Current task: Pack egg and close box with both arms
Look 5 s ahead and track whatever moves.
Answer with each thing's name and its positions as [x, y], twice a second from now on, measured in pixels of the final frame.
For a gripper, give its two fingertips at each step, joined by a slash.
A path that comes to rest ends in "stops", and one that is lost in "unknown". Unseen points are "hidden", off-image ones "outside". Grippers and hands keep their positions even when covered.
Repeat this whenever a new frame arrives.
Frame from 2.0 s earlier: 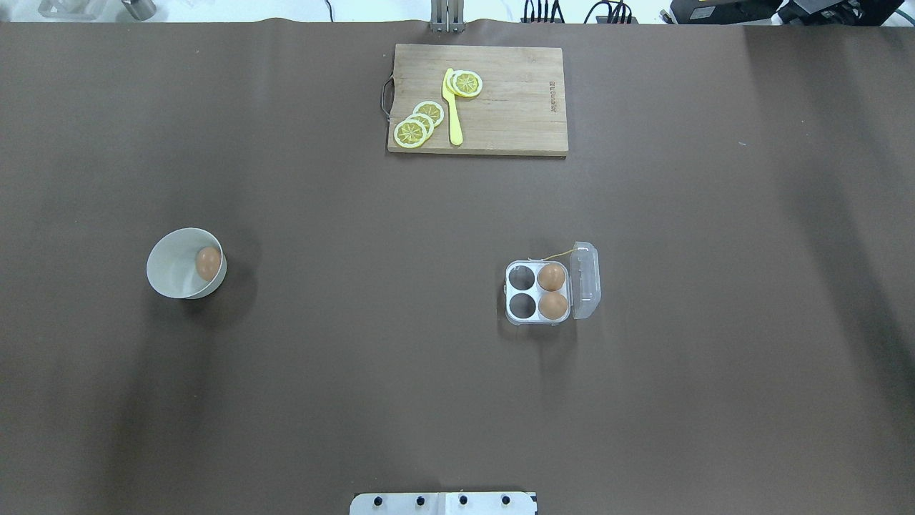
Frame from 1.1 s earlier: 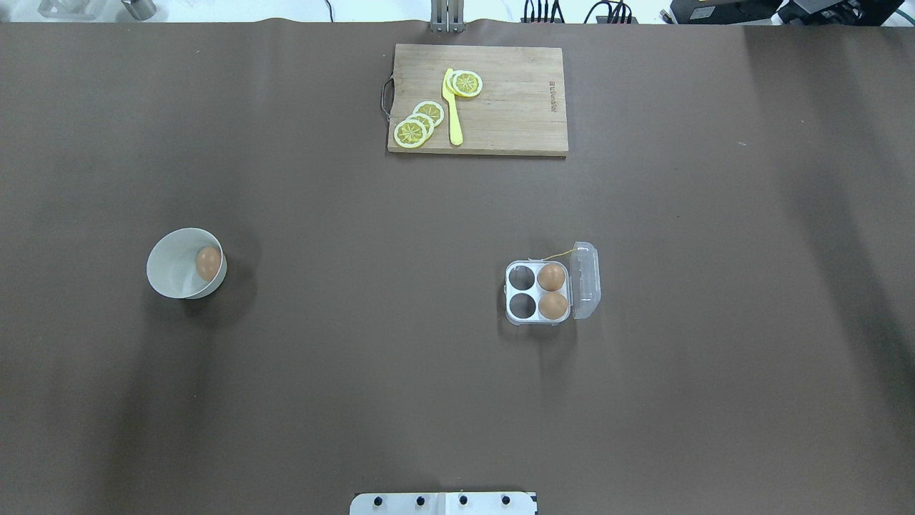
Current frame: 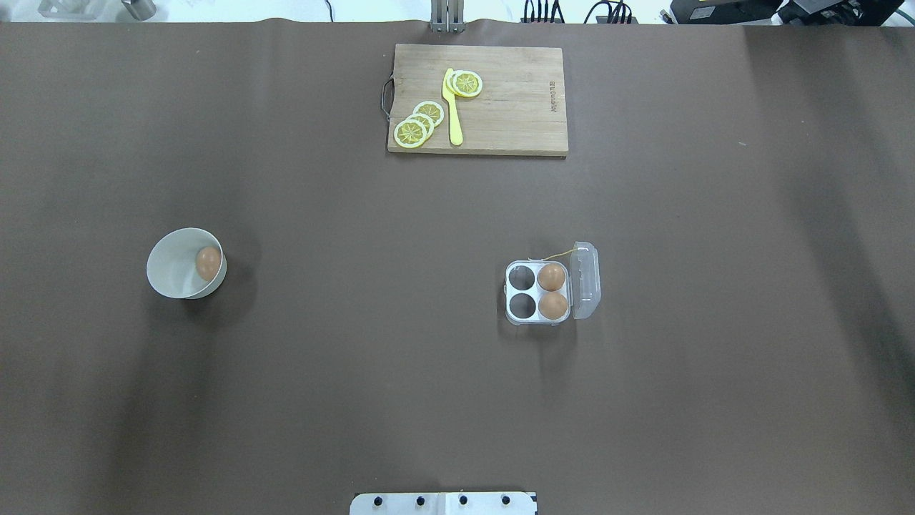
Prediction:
robot's left gripper: outside outside outside outside [41, 201]/[101, 194] [124, 237]/[177, 234] [158, 245]/[203, 244] [160, 248]/[203, 247] [168, 249]/[209, 248] [172, 252]/[212, 250] [177, 259]/[218, 257]

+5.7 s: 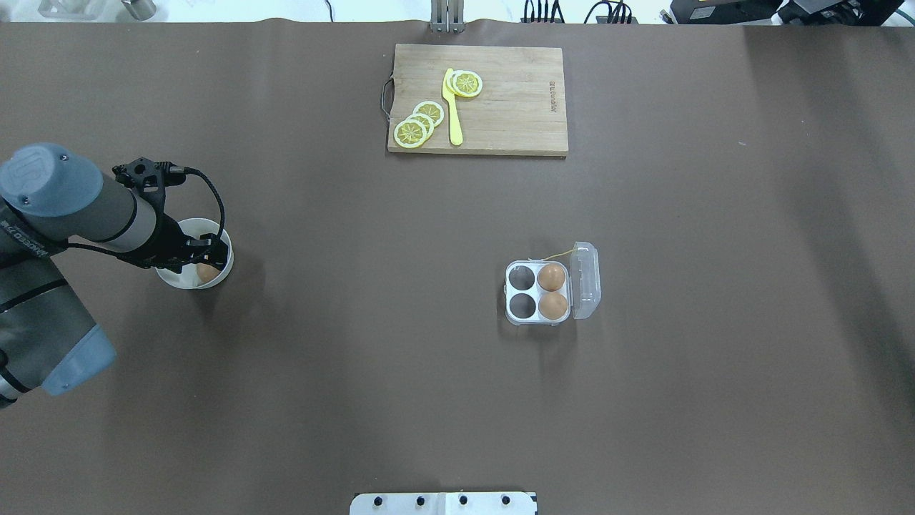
brown egg: [207, 266] [204, 267] [202, 267] [202, 267] [200, 268] [198, 270] [229, 246] [264, 219] [326, 212] [431, 240] [492, 248]
robot's left gripper: [182, 268]/[222, 266] [182, 271]/[221, 269] [181, 271]/[219, 270] [183, 272]/[221, 270] [183, 268]/[218, 267] [188, 266]/[214, 264] [181, 266]/[207, 264] [196, 231]/[223, 228] [314, 196]/[340, 189] [420, 236]/[446, 230] [478, 245]/[504, 239]

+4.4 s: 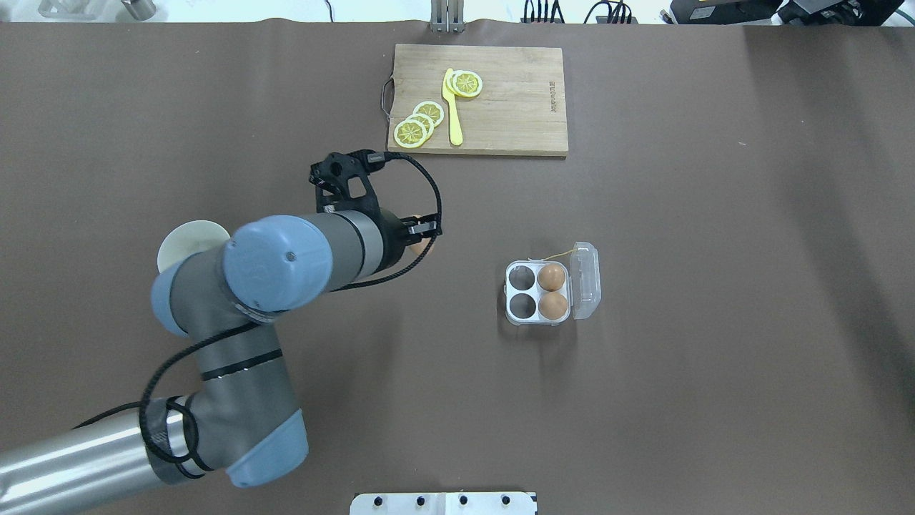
brown egg: [419, 239] [481, 246] [529, 259] [528, 269] [522, 272] [522, 275] [523, 283] [526, 299] stops
robot's left gripper: [407, 231]/[434, 225] [469, 244]/[495, 238] [516, 255]/[542, 250] [516, 266]/[542, 261] [510, 267]/[536, 262] [509, 268]/[535, 263] [509, 278]/[535, 274] [507, 286]/[547, 280] [498, 274]/[550, 265] [456, 219]/[509, 204] [393, 180]/[446, 161]
robot's right gripper: outside outside outside outside outside outside outside outside outside outside [859, 124]/[908, 142]

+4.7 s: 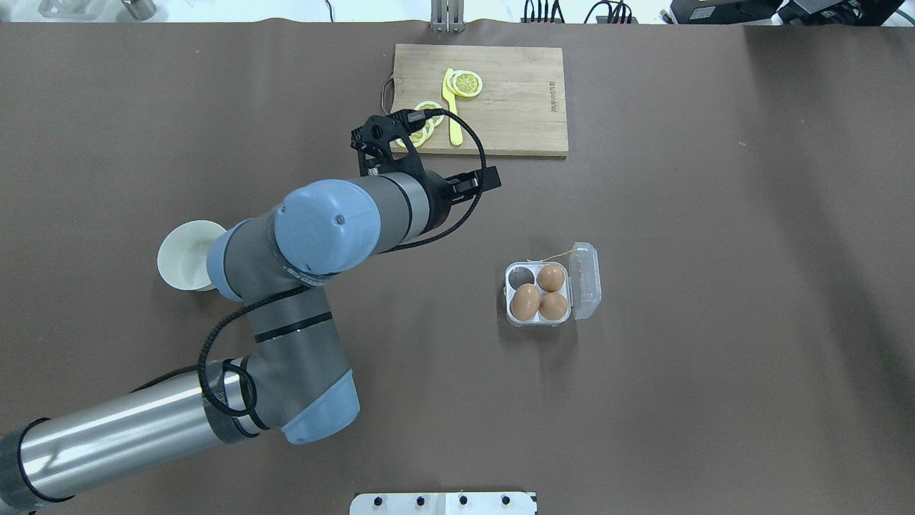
robot's left gripper: [435, 198]/[488, 181] [369, 176]/[421, 156] [315, 168]/[367, 144] [271, 168]/[321, 143] [253, 166]/[303, 140] [250, 164]/[300, 137] [248, 164]/[298, 136] [245, 167]/[295, 139] [247, 167]/[296, 141] [235, 160]/[284, 135] [109, 173]/[165, 169]
robot's right gripper: outside [817, 132]/[861, 146] [737, 182]/[774, 189] [703, 246]/[706, 247] [661, 290]/[661, 290] [641, 297]/[641, 297] [599, 298]/[599, 298] [547, 297]/[547, 297] [562, 245]/[573, 248] [611, 171]/[653, 187] [720, 136]/[769, 145]

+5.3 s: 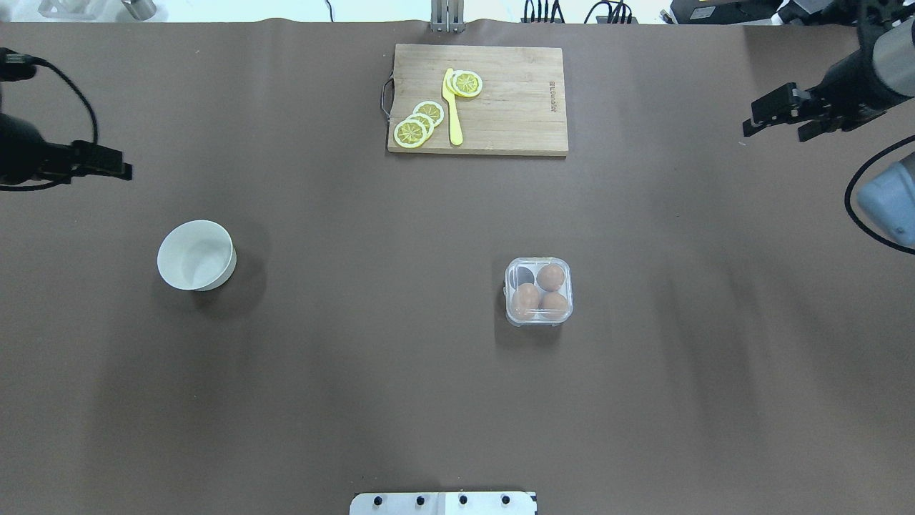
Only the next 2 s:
robot's left gripper: [10, 181]/[70, 182] outside outside outside outside
robot's right gripper: [790, 128]/[846, 124] outside outside outside outside

